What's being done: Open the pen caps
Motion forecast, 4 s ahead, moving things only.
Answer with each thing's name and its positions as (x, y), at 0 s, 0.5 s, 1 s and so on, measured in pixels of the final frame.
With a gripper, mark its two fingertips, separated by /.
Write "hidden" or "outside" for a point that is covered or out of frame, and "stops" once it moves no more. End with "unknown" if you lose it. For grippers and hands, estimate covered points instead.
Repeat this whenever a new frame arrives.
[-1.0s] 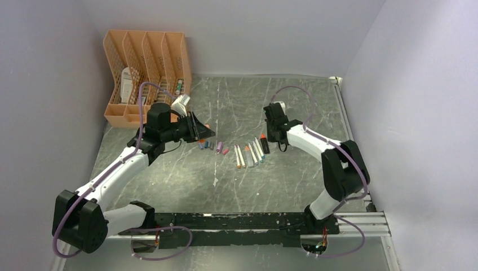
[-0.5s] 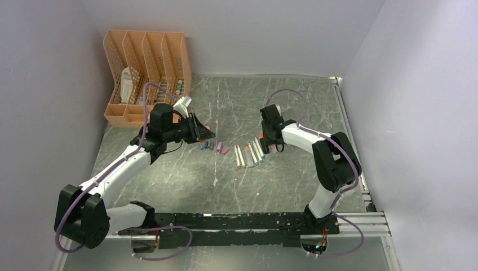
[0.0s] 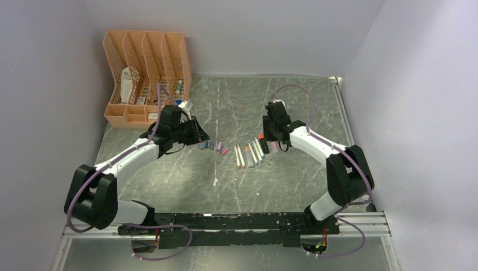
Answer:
robot's left gripper: (206, 138)/(209, 138) (201, 141)/(204, 140) (199, 144)/(203, 143) (187, 137)/(205, 134) (164, 120)/(184, 115) (135, 133)/(155, 125) (136, 138)/(156, 132) (146, 133)/(166, 131) (147, 131)/(167, 129)
robot's right gripper: (267, 136)/(275, 135) (268, 135)/(283, 135) (281, 141)/(298, 144) (291, 140)/(312, 147) (307, 144)/(327, 153) (309, 133)/(329, 142) (302, 132)/(323, 138) (300, 129)/(321, 134) (300, 130)/(320, 134)

